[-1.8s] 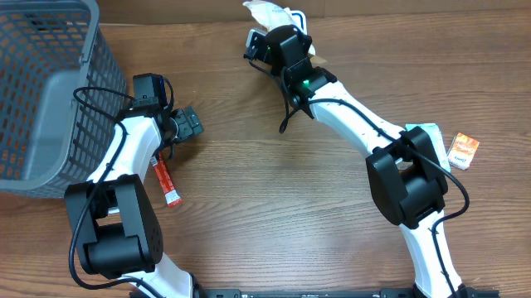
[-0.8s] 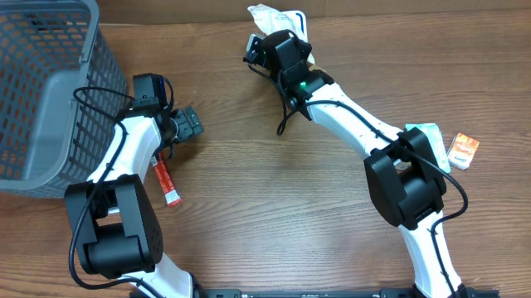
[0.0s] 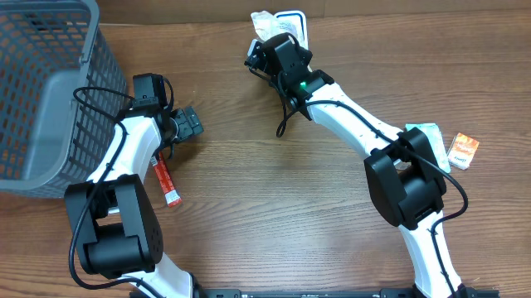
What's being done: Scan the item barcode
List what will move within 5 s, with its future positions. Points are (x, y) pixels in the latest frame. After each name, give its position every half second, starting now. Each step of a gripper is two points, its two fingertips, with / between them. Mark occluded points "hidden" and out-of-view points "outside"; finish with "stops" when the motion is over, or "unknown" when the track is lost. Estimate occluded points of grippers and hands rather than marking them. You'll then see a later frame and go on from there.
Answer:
brown and clear snack pouch: (283, 42) (285, 36) (328, 122) (335, 131) (341, 132) (348, 138) (348, 138) (353, 141) (361, 144) stops
robot's left gripper: (163, 142)/(196, 126) (163, 142)/(196, 126) (163, 142)/(196, 126) (163, 142)/(196, 126) (163, 142)/(196, 126) (163, 142)/(196, 126) (163, 142)/(196, 126) (163, 142)/(196, 126) (163, 142)/(196, 126) (163, 142)/(196, 126) (168, 129)/(200, 114)
robot's right gripper: (286, 61)/(288, 56) (292, 46)/(295, 40) (328, 123)/(331, 117) (334, 150)/(358, 124) (340, 134)/(372, 110) (332, 98)/(373, 89) (304, 110)/(317, 110) (316, 145)/(331, 146) (310, 142)/(340, 145) (299, 135)/(334, 140) (297, 132)/(332, 136)

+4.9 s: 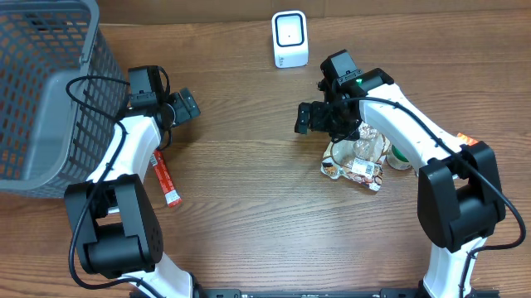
red stick sachet: (165, 178) (165, 178) (165, 178) (165, 178) (165, 178) (165, 178) (167, 173) (179, 166) (228, 154) (266, 156) (266, 156)
robot's left gripper: (161, 122)/(193, 107) (216, 116)/(217, 116) (218, 132)/(218, 132) (166, 159)/(166, 159) (164, 169)/(164, 169) (156, 180)/(157, 180) (162, 176)/(162, 176) (172, 167)/(172, 167) (227, 153)/(227, 153) (262, 155)/(262, 155) (230, 130)/(236, 127)

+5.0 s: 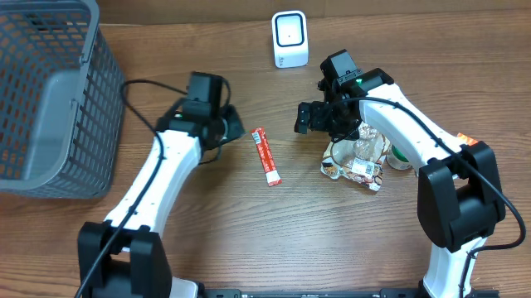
red stick sachet: (266, 156) (266, 156) (266, 156) (267, 157) (269, 157) (271, 157) (273, 157) (277, 157) (278, 157) (277, 157) hidden
robot's left gripper: (230, 130)/(236, 127) (232, 153)/(239, 151) (240, 158)/(249, 156) (229, 157)/(237, 155) (214, 157)/(223, 153) stops
robot's right gripper: (297, 131)/(332, 136) (296, 129)/(330, 133) (280, 142)/(314, 144) (261, 165)/(275, 161) (269, 165)/(278, 162) (274, 169)/(281, 167) (282, 164)/(289, 161) (287, 165)/(295, 161) (283, 172)/(294, 166) (286, 174)/(294, 170) (301, 162)/(302, 161)

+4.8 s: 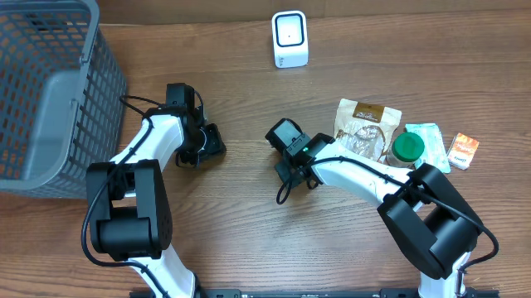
red stick sachet: hidden (297, 113) (303, 74) (309, 35) (311, 31) (312, 35) (313, 39) (309, 43) (308, 43) (304, 41) (309, 38)
robot's right gripper: (293, 171)/(294, 170) (300, 140)/(301, 140) (302, 84)/(302, 83) (324, 45)/(324, 44) (313, 53)/(313, 53) (317, 47)/(317, 47) (327, 53)/(327, 52) (321, 57)/(321, 57) (323, 58)/(323, 57) (316, 51)/(316, 50) (326, 53)/(326, 53)

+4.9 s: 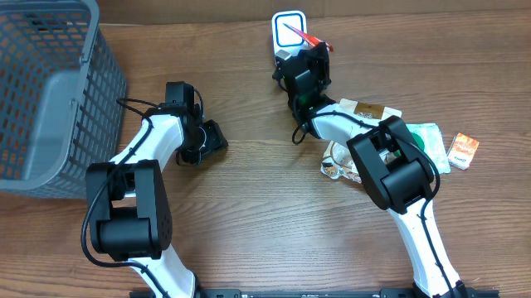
red stick sachet: (308, 37) (314, 39) (343, 23) (350, 16) (333, 62) (377, 103) (394, 126) (386, 142) (384, 148) stops
robot's left gripper: (209, 154)/(225, 145) (209, 154)/(225, 145) (209, 153)/(226, 145) (208, 153)/(227, 143) (201, 152)/(221, 143) (200, 152)/(220, 143) (200, 152)/(220, 143) (200, 152)/(221, 143) (200, 152)/(220, 143) (200, 152)/(220, 143) (194, 152)/(225, 138)
robot's right gripper: (323, 51)/(323, 51) (327, 51)/(327, 51) (344, 23)/(344, 22) (359, 43)/(360, 42) (342, 86)/(342, 85) (388, 139)/(388, 139) (375, 157)/(376, 157) (366, 160)/(379, 159) (353, 162)/(392, 157) (348, 155)/(388, 151) (347, 153)/(387, 149)

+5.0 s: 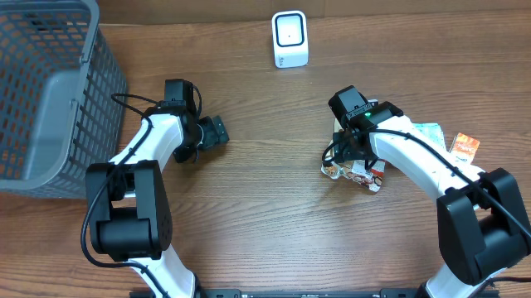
robot's right gripper: (347, 153)/(387, 149) (347, 153)/(387, 149) (351, 136)/(394, 135) (386, 115)/(437, 120) (428, 148)/(484, 153) (433, 179)/(482, 184) (436, 166)/(476, 167) (436, 162)/(479, 153) (408, 162)/(451, 156) (400, 168)/(443, 167) (400, 169)/(443, 166)

